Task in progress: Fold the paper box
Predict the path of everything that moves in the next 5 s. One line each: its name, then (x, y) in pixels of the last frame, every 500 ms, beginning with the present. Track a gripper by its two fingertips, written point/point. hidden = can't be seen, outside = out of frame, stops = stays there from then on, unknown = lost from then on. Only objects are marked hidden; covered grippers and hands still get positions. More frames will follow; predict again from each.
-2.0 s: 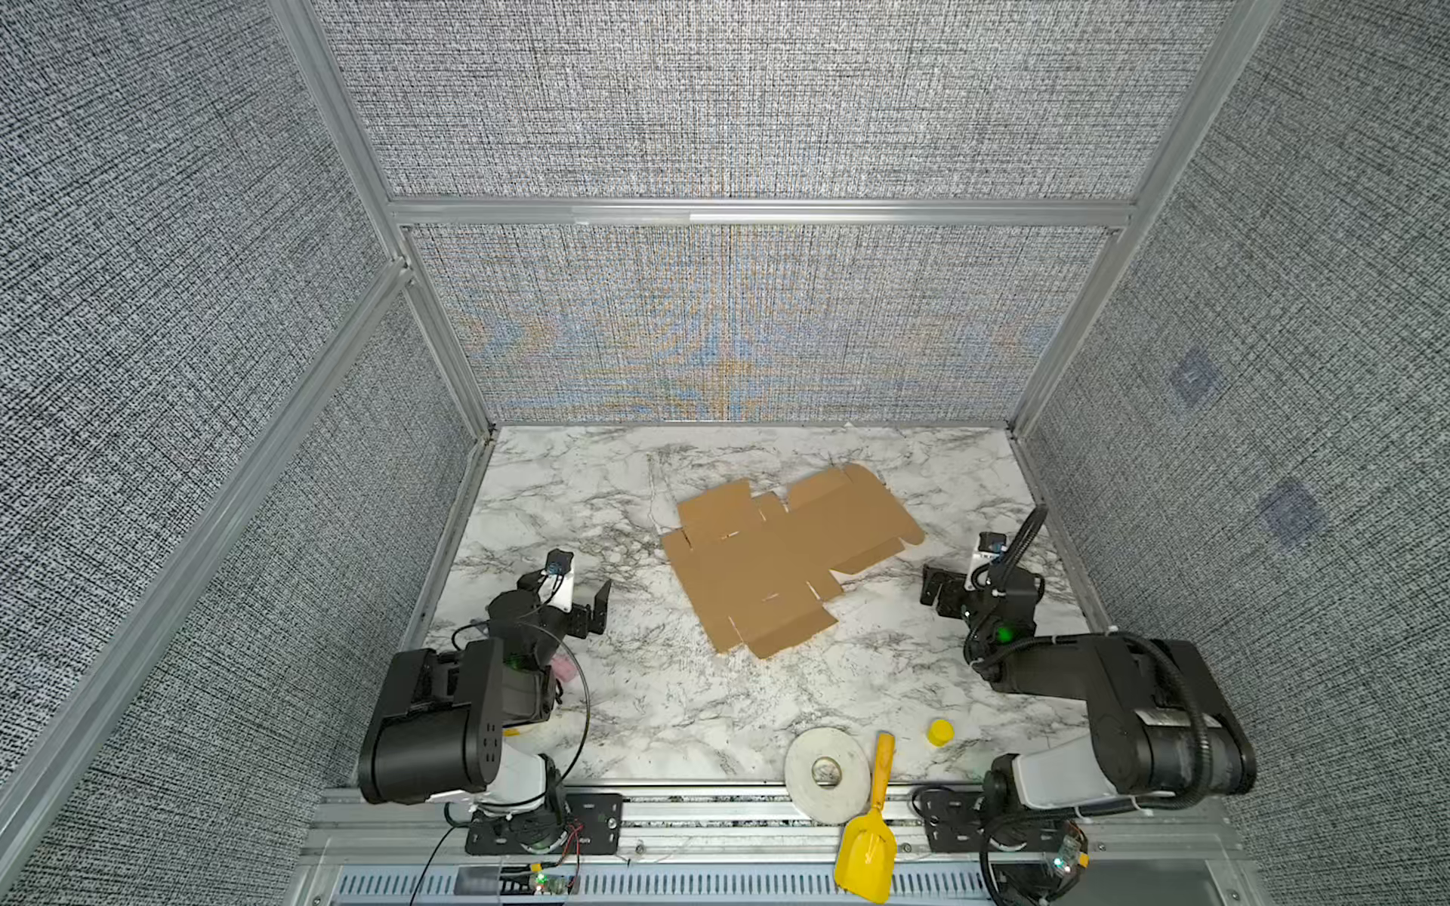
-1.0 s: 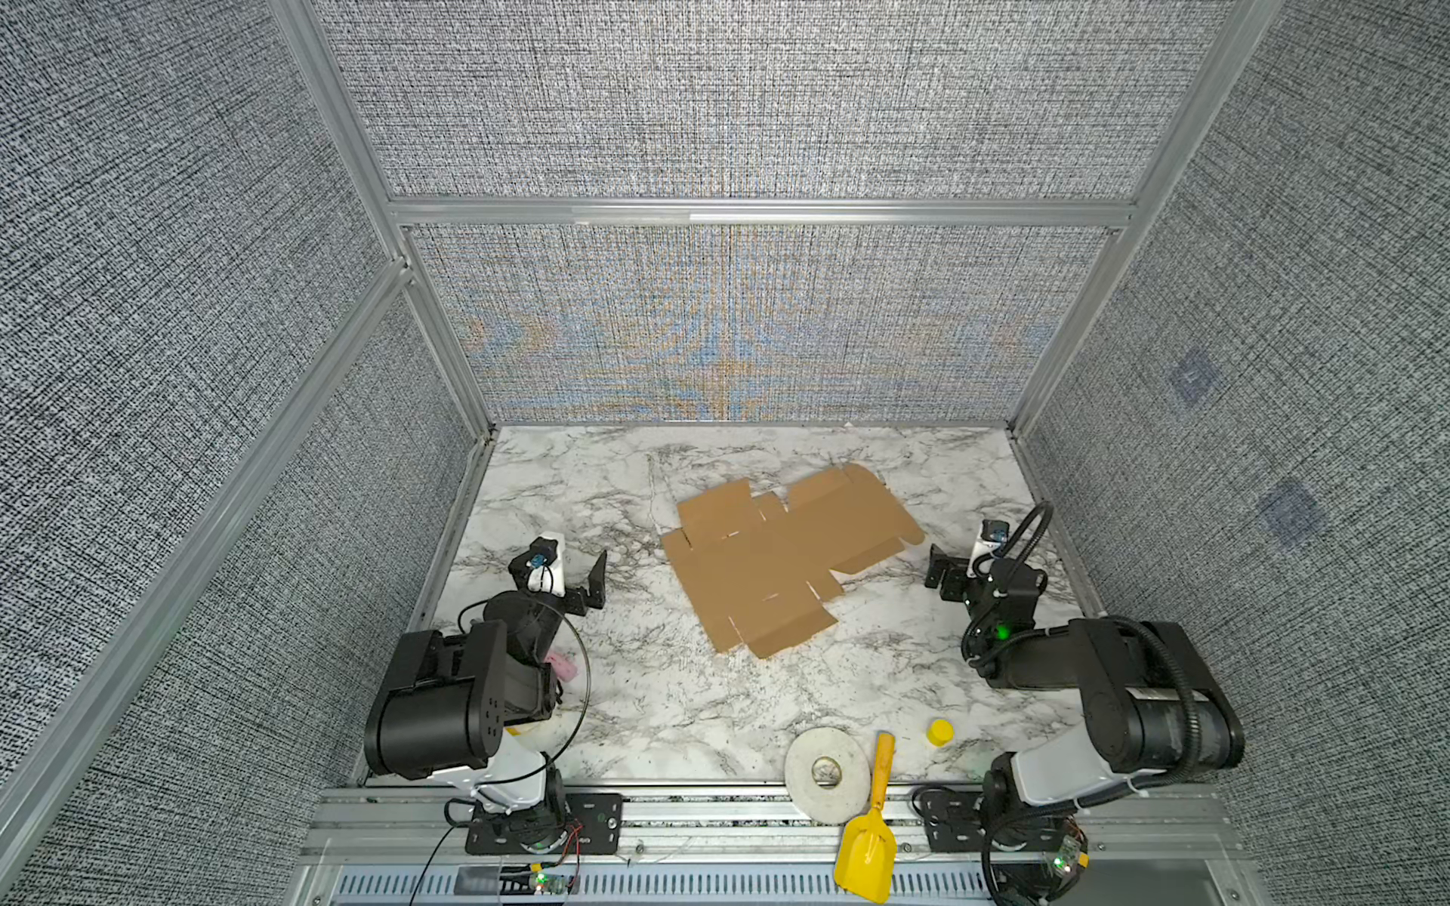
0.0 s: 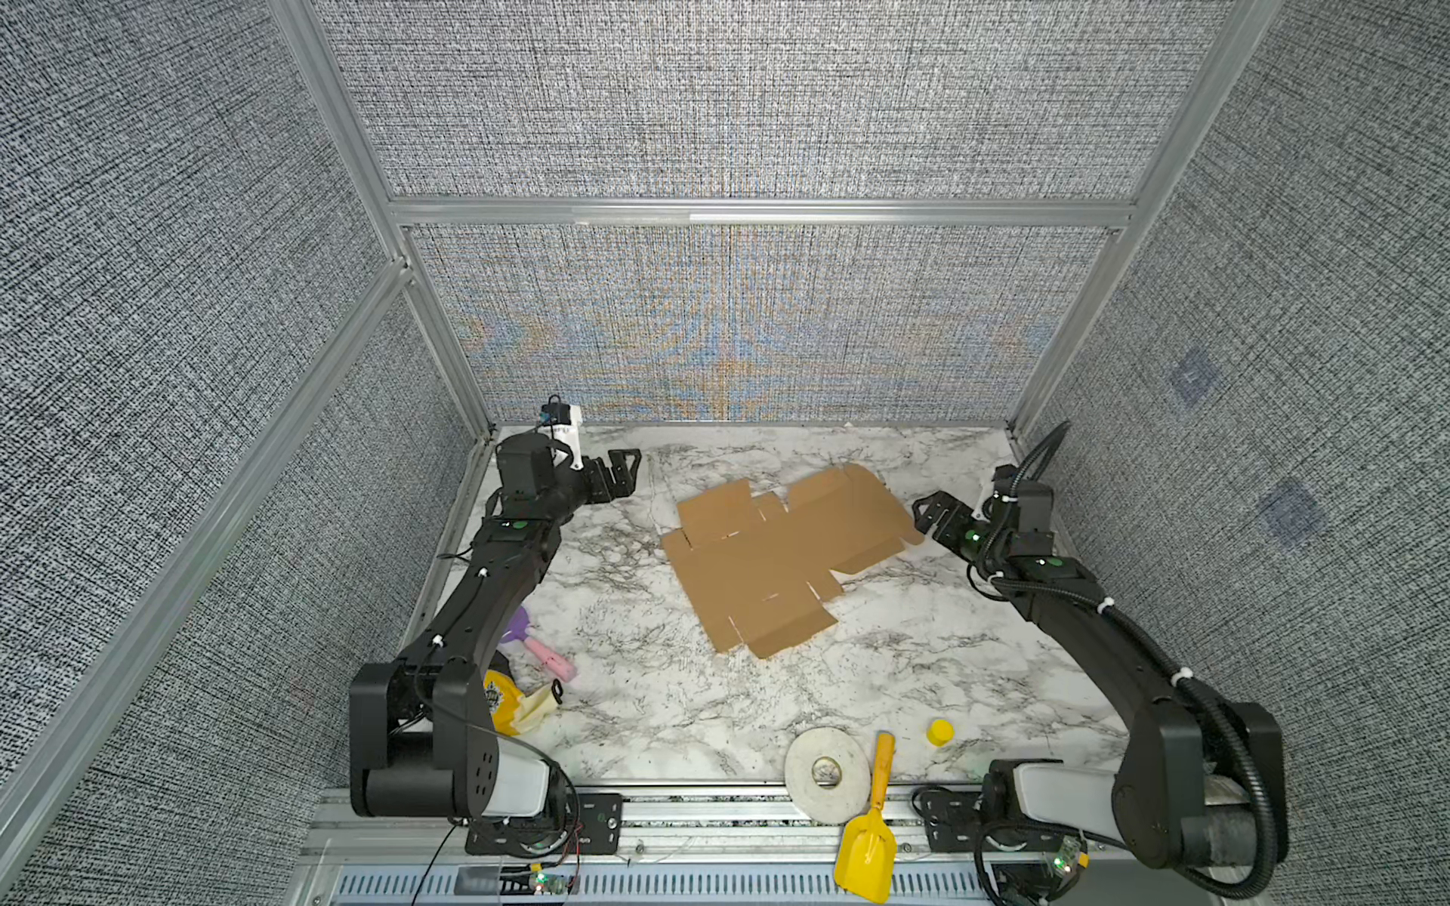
robot's left gripper: (588, 460)/(636, 454) (613, 530)/(648, 505) (613, 520)/(649, 501) (648, 581)/(676, 548) (664, 583)/(687, 547) (674, 575)/(695, 542) (675, 574)/(694, 546) (676, 573)/(689, 554) (677, 561)/(687, 550) (681, 552)/(687, 545) (693, 551)/(696, 547)
robot's right gripper: (917, 504)/(957, 531) (893, 528)/(921, 559) (883, 545)/(902, 574) (879, 539)/(888, 558) (887, 552)/(887, 553) (894, 551)/(894, 552) (891, 510)/(893, 513) (860, 551)/(862, 553) (855, 559)/(858, 562) stops

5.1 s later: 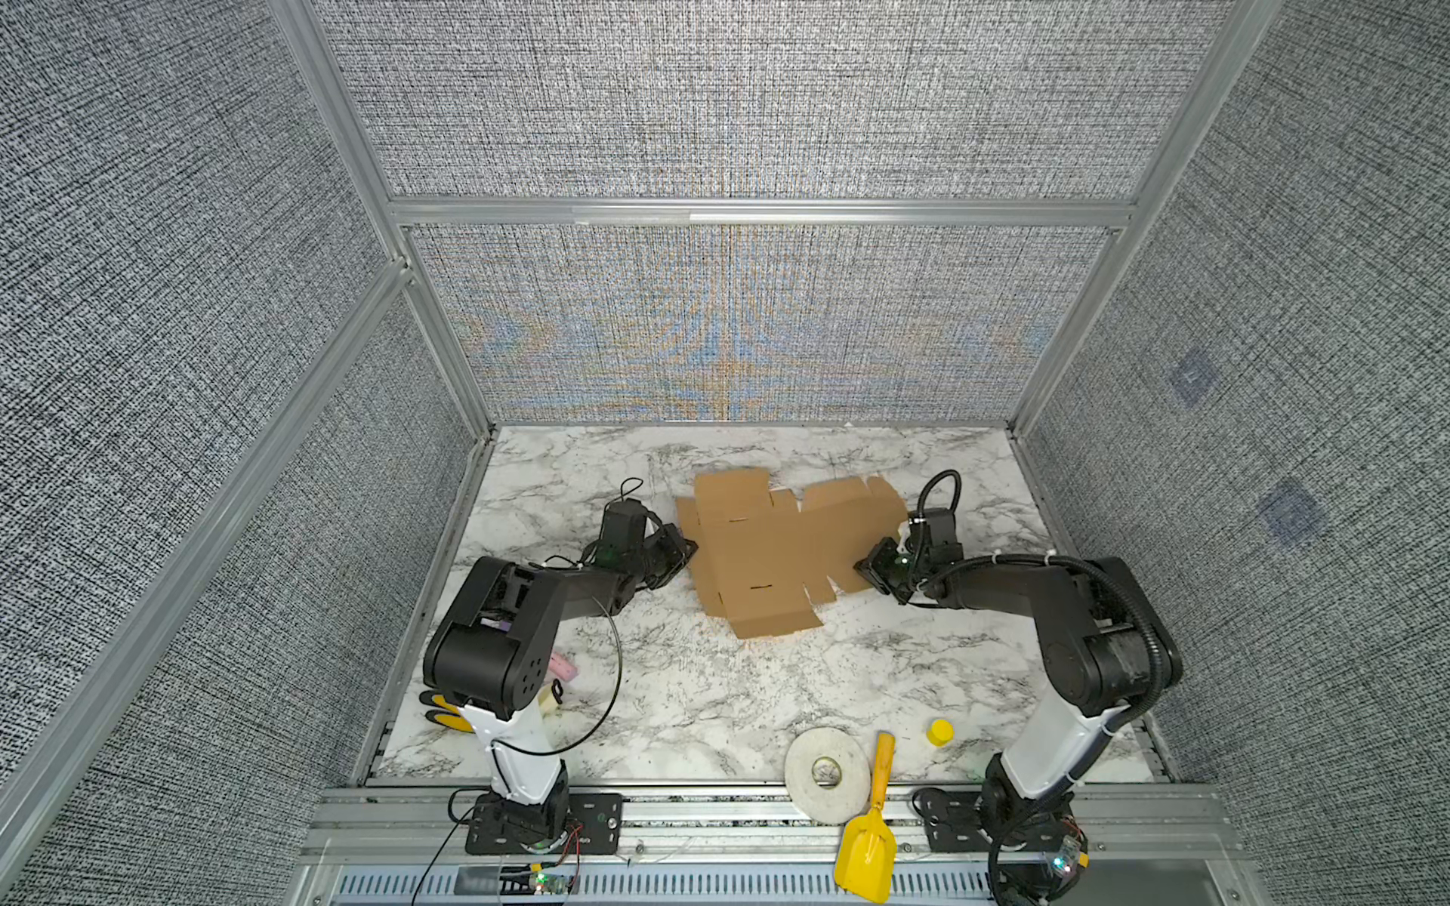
brown cardboard box blank: (782, 548) (773, 514) (757, 507) (744, 543) (739, 582) stops
robot's left gripper: (695, 547)/(696, 546) (692, 470)/(693, 470) (706, 430)/(707, 431) (724, 459)/(724, 460) (732, 486)/(732, 487) (738, 492)/(739, 497) (722, 495)/(724, 505) (728, 489)/(729, 496) stops
robot's right gripper: (855, 566)/(858, 569) (848, 507)/(860, 518) (859, 457)/(879, 461) (810, 513)/(839, 495) (806, 516)/(831, 498) (819, 508)/(819, 507) (820, 509)/(821, 509) (824, 505)/(825, 505) (827, 508)/(827, 508) stops

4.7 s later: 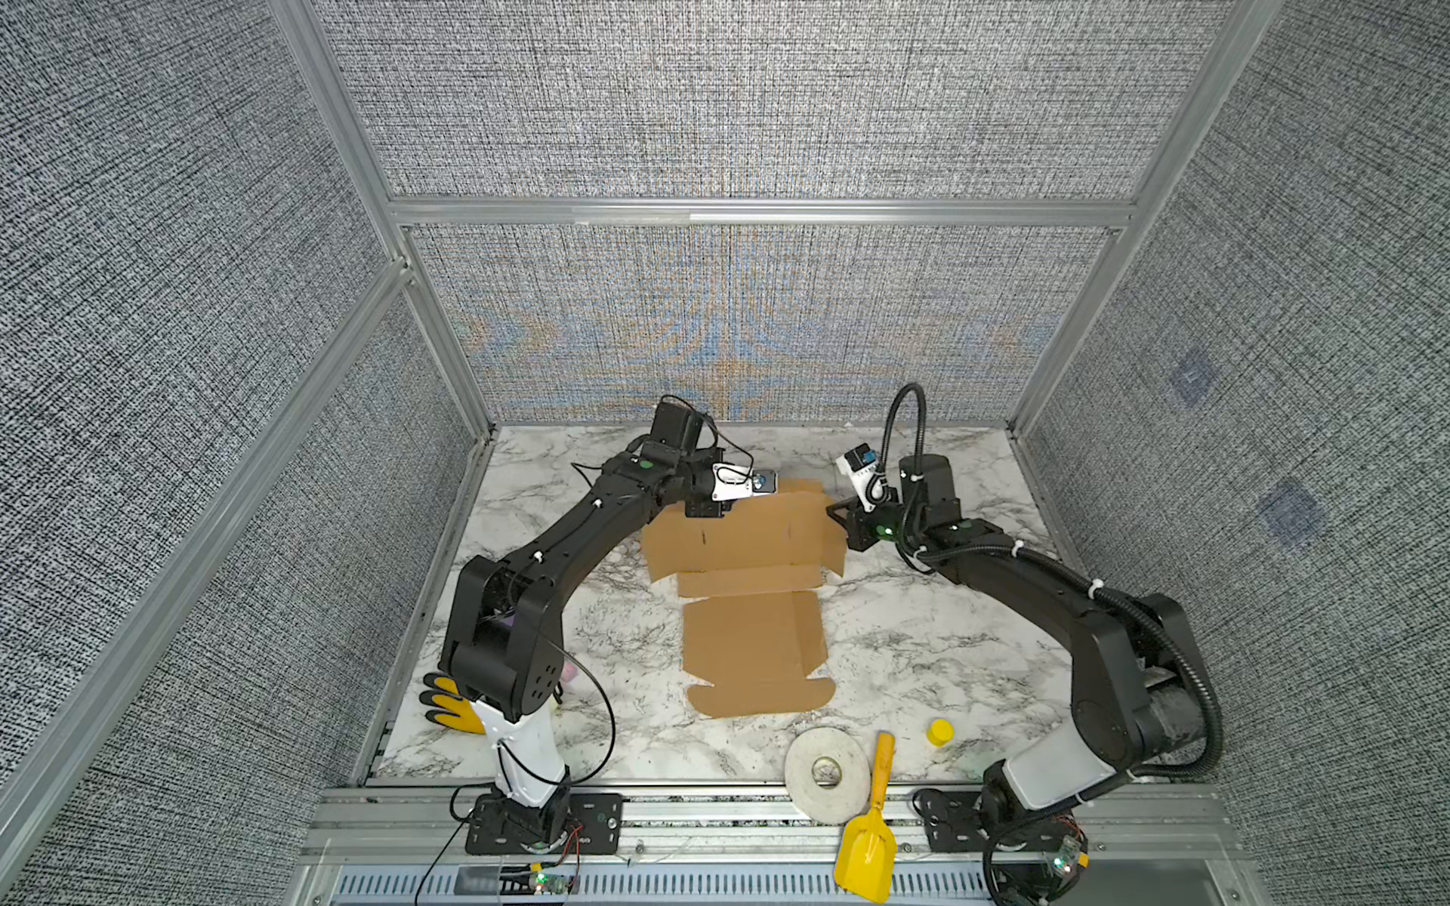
robot's right gripper: (829, 509)/(830, 509) (837, 507)/(852, 500) (800, 552)/(820, 546) (802, 541)/(822, 548) (805, 566)/(824, 579) (803, 575)/(820, 587) (793, 569)/(809, 578) (788, 575)/(804, 582) (781, 577)/(798, 584) (774, 586)/(792, 592) (771, 588)/(789, 594)

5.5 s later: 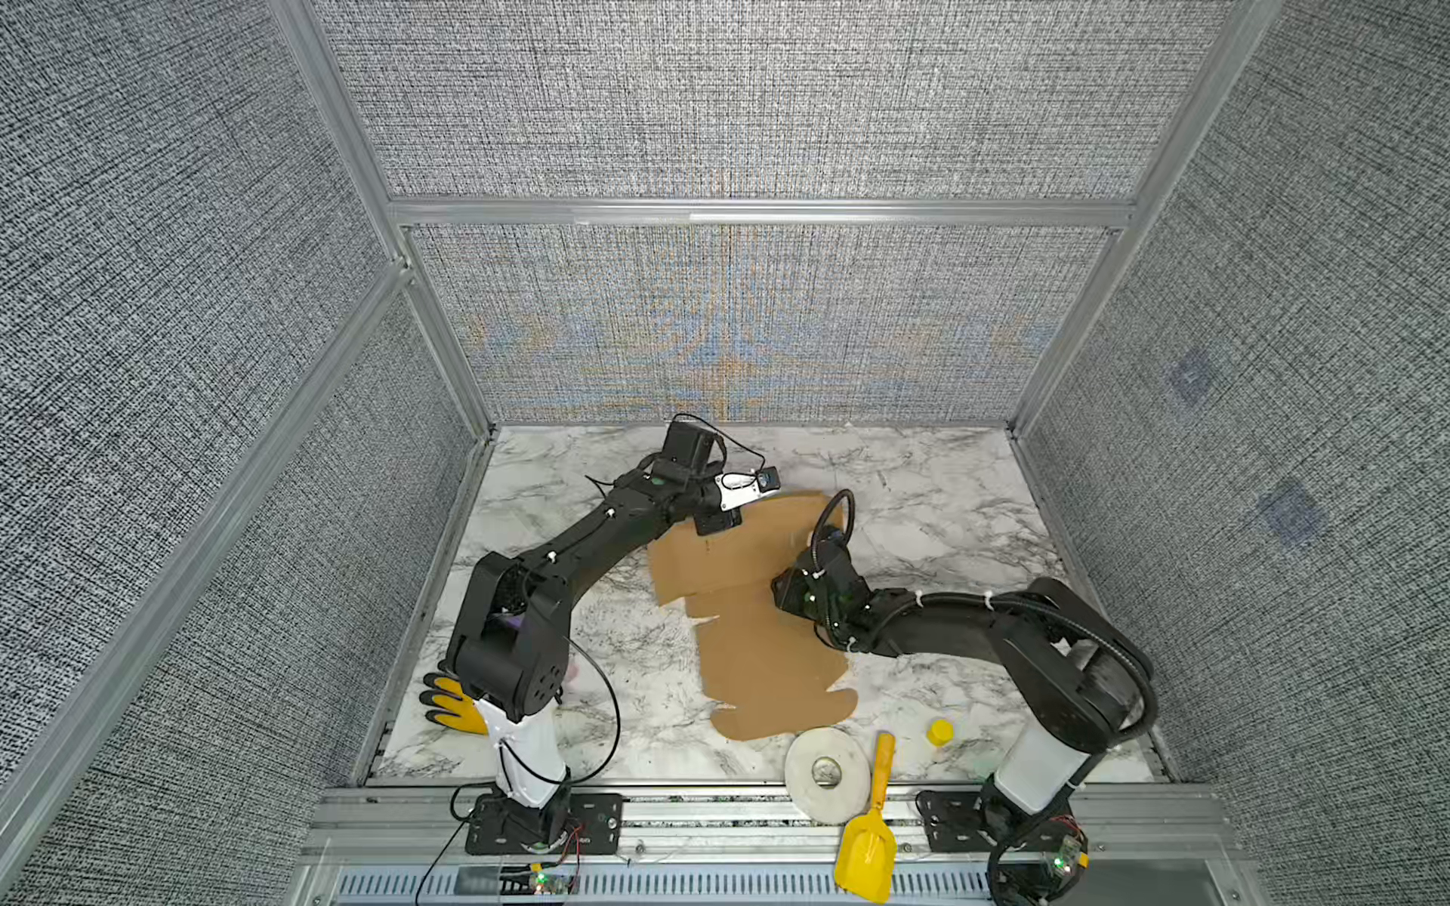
robot's right gripper: (774, 581)/(792, 588) (810, 539)/(829, 545) (835, 472)/(836, 472) (823, 502)/(823, 502) (795, 516)/(795, 516) (785, 513)/(785, 513) (775, 501)/(775, 502) (788, 499)/(790, 500) (864, 513)/(874, 517) (855, 520)/(872, 527) (818, 525)/(833, 528)

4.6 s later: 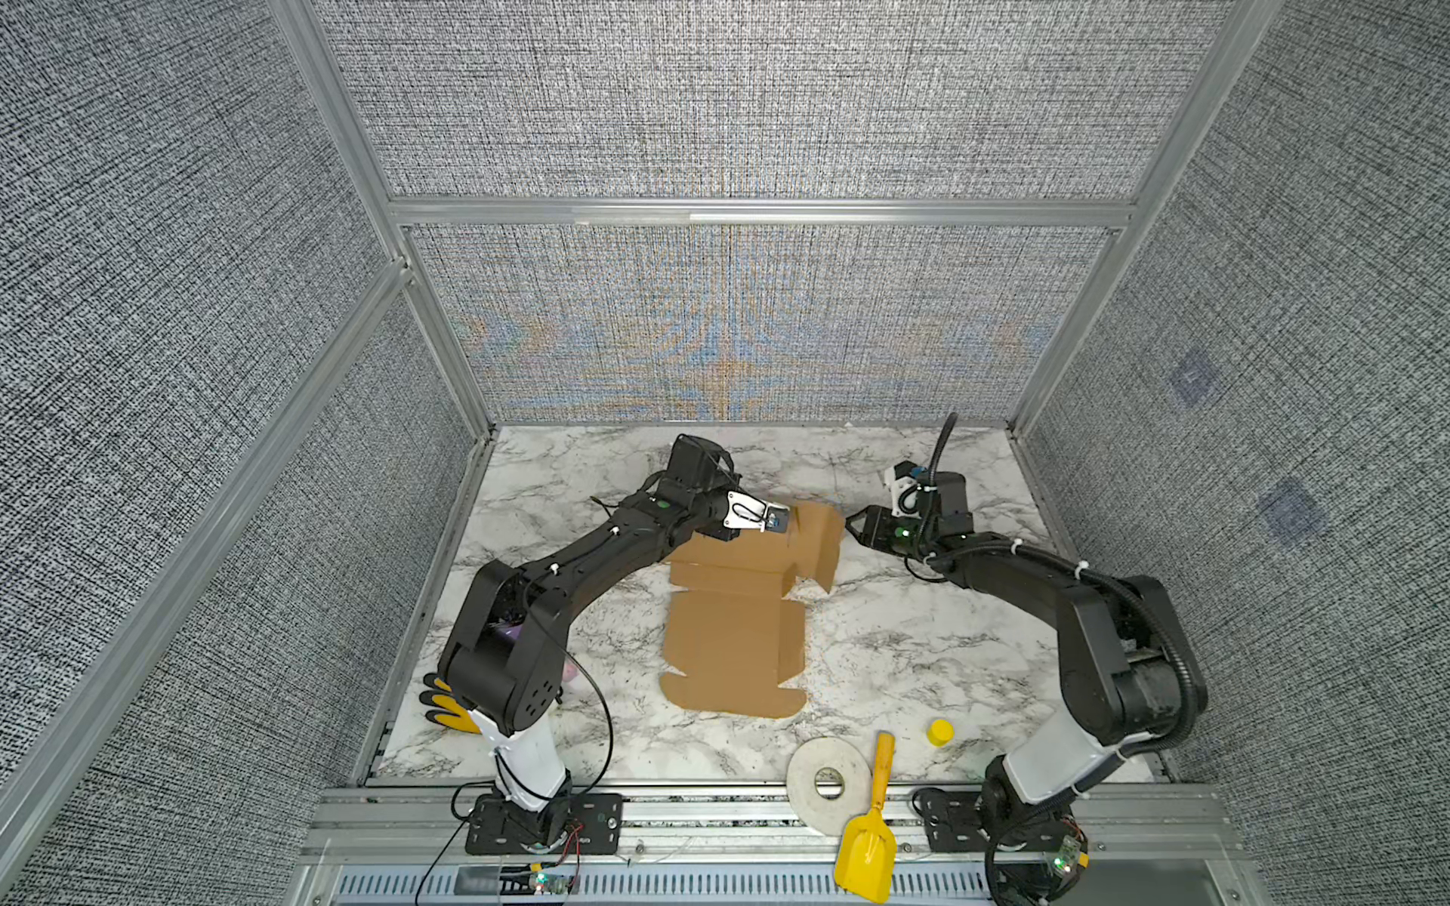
robot's left gripper: (749, 496)/(749, 498) (742, 493)/(742, 494) (740, 492)/(740, 494) (740, 492)/(740, 493) (737, 497)/(736, 499) (731, 505)/(731, 506) (729, 507)/(729, 508) (730, 507)/(729, 508) (730, 505)/(730, 507) (739, 512)/(738, 526) (740, 511)/(739, 524)
robot's right gripper: (846, 521)/(863, 526) (812, 530)/(827, 533) (794, 544)/(808, 545) (776, 546)/(790, 544) (767, 553)/(782, 552) (763, 549)/(781, 546) (760, 543)/(783, 536) (761, 529)/(780, 523) (761, 528)/(777, 524) (761, 526)/(777, 522) (756, 539)/(779, 531)

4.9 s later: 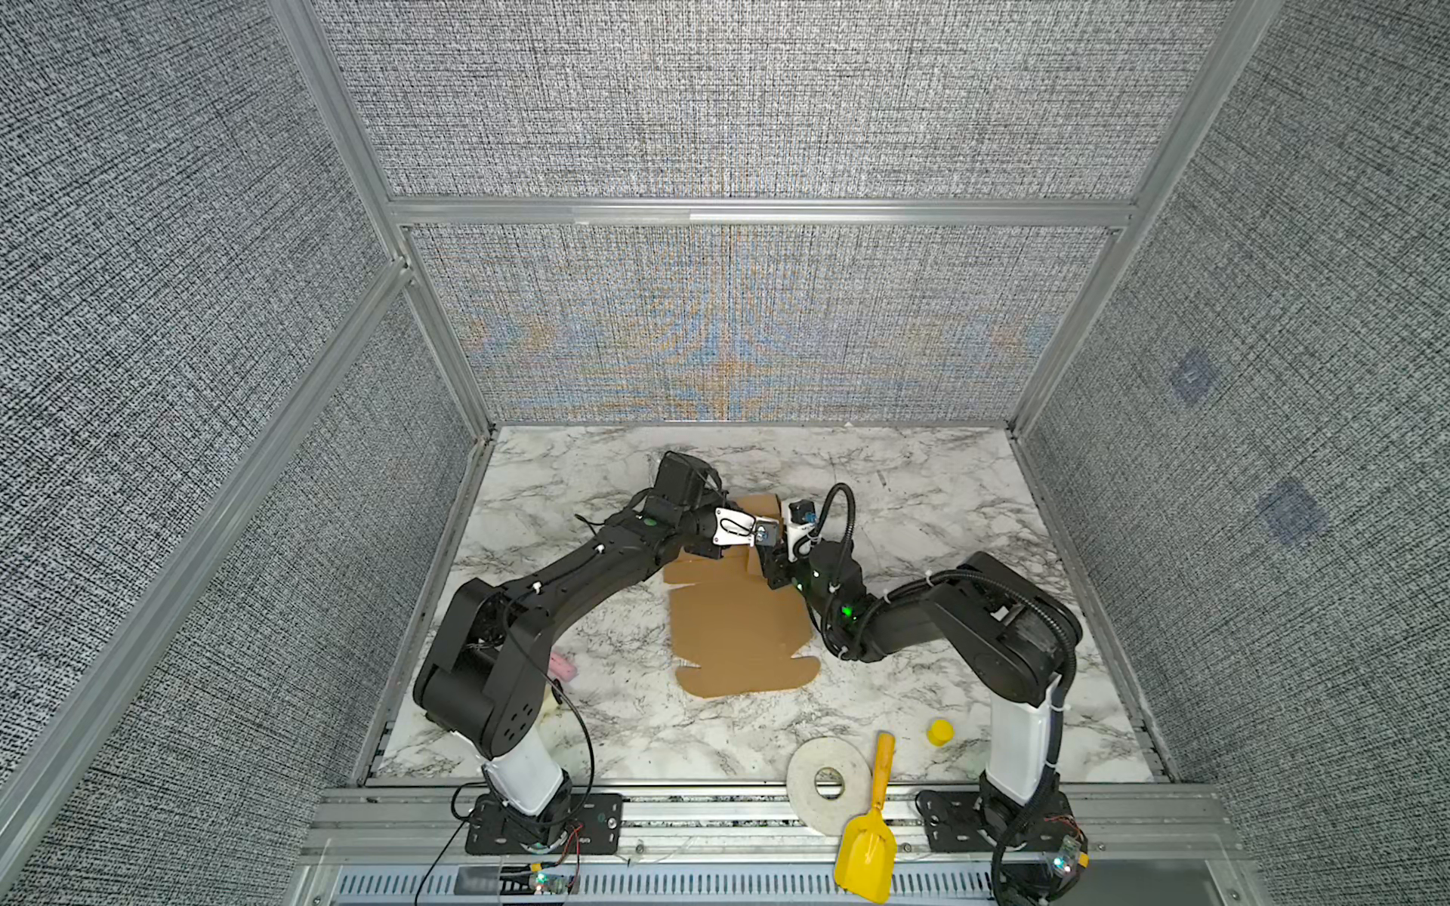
robot's left gripper: (740, 511)/(739, 524) (741, 512)/(740, 524) (743, 513)/(742, 524) (745, 512)/(744, 524) (741, 507)/(741, 518) (735, 501)/(735, 513) (734, 501)/(734, 513) (734, 501)/(734, 513) (734, 501)/(734, 513) (752, 474)/(754, 494) (713, 460)/(725, 475)
robot's right gripper: (756, 533)/(778, 526) (758, 553)/(777, 547) (764, 543)/(778, 539) (765, 527)/(781, 523) (761, 522)/(771, 519) (765, 523)/(766, 523) (761, 527)/(779, 520) (747, 509)/(779, 497) (747, 499)/(760, 494) (763, 504)/(764, 503) (769, 514)/(772, 513)

